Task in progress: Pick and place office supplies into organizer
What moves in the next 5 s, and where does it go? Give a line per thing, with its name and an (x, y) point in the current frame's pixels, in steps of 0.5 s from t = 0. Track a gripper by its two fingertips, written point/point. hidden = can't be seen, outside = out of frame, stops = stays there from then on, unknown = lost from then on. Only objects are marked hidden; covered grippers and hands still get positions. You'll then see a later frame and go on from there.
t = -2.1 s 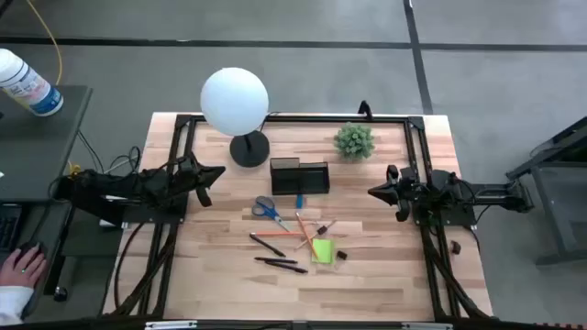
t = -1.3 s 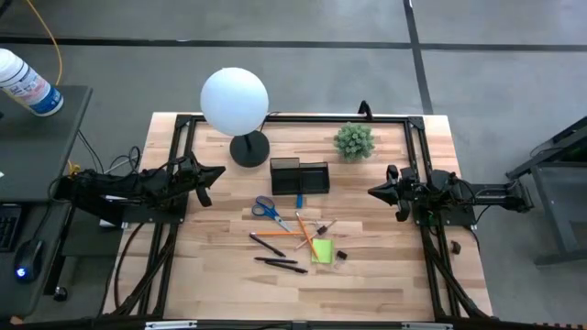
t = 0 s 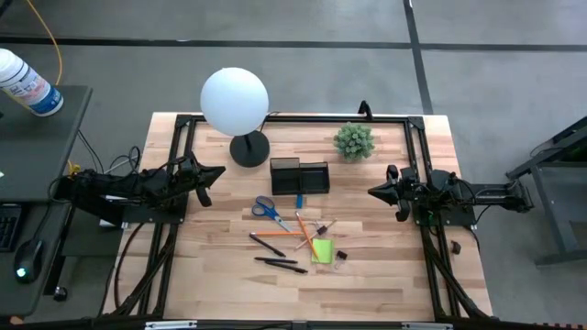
robot's left gripper: (226, 169)/(226, 169) (226, 169)/(226, 169) (226, 169)/(226, 169) (226, 170)/(226, 170) (231, 190)/(231, 190) (236, 187)/(236, 187) (235, 185)/(235, 185) (240, 209)/(240, 209) stops
robot's right gripper: (367, 192)/(367, 192) (367, 192)/(367, 192) (367, 192)/(367, 192) (367, 189)/(367, 189) (370, 178)/(370, 178) (346, 179)/(346, 179) (318, 192)/(318, 192) (312, 214)/(312, 214) (331, 238)/(331, 238) (335, 268)/(335, 268) (339, 269)/(335, 263)

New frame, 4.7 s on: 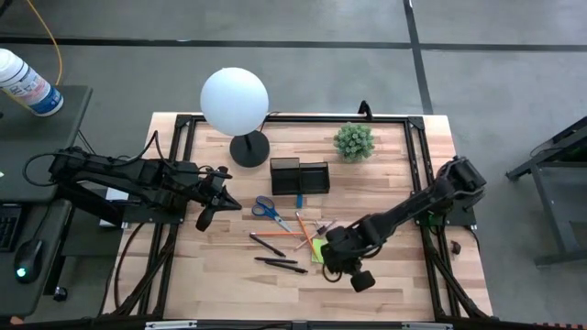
robot's right gripper: (341, 272)/(340, 272) (342, 268)/(335, 260) (343, 266)/(338, 261) (344, 267)/(339, 262) (343, 263)/(339, 259) (344, 266)/(341, 263) (341, 264)/(338, 260) (341, 260)/(337, 257) (344, 260)/(340, 256) (341, 256)/(341, 256) (347, 243)/(347, 243)

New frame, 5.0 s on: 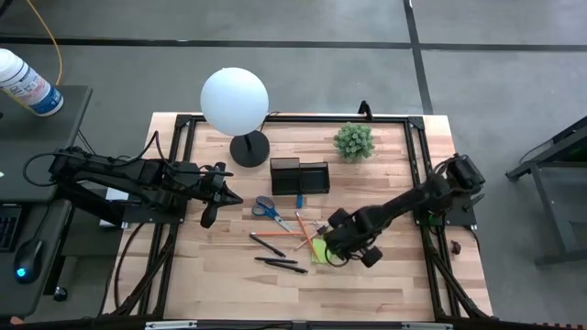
robot's right gripper: (347, 243)/(347, 243) (301, 206)/(301, 206) (275, 189)/(275, 189) (273, 185)/(273, 185) (279, 185)/(279, 185) (278, 187)/(279, 187) (279, 189)/(280, 183) (306, 202)/(306, 198) (320, 197)/(321, 195) (318, 208)/(319, 206) (326, 217)/(330, 214)

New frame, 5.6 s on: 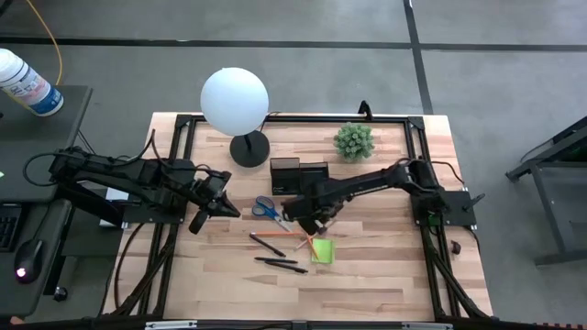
robot's right gripper: (327, 215)/(331, 212) (322, 220)/(326, 217) (315, 219)/(322, 213) (317, 225)/(322, 219) (319, 225)/(324, 220) (319, 226)/(323, 221) (320, 230)/(321, 229) (319, 227)/(319, 227) (309, 220)/(309, 220) (271, 183)/(271, 183) (270, 183)/(270, 183)

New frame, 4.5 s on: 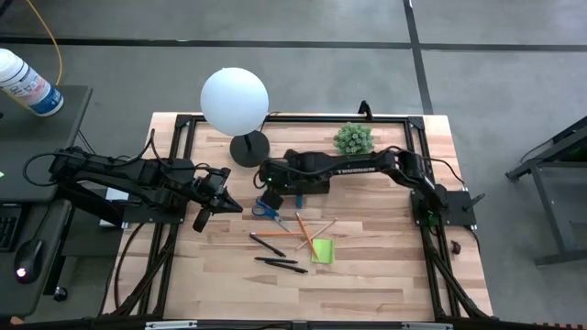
robot's right gripper: (271, 183)/(271, 183) (270, 183)/(270, 183) (271, 184)/(271, 184) (276, 183)/(276, 183) (281, 182)/(281, 182) (280, 183)/(280, 183) (280, 184)/(280, 184) (280, 185)/(280, 181) (279, 182)/(279, 177) (287, 199)/(287, 197) (305, 201)/(307, 199)

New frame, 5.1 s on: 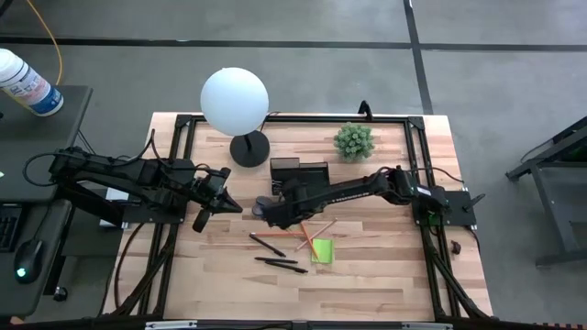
robot's left gripper: (242, 211)/(242, 211) (239, 217)/(239, 217) (239, 217)/(239, 217) (239, 217)/(239, 217) (239, 217)/(239, 217) (239, 217)/(239, 217) (240, 210)/(240, 210) (237, 196)/(237, 196) stops
robot's right gripper: (303, 204)/(305, 202) (296, 205)/(307, 202) (292, 204)/(304, 203) (293, 203)/(304, 203) (294, 204)/(304, 203) (298, 203)/(299, 203) (298, 209)/(298, 209) (292, 206)/(292, 206) (297, 207)/(301, 206) (296, 201)/(303, 195) (298, 209)/(296, 203)

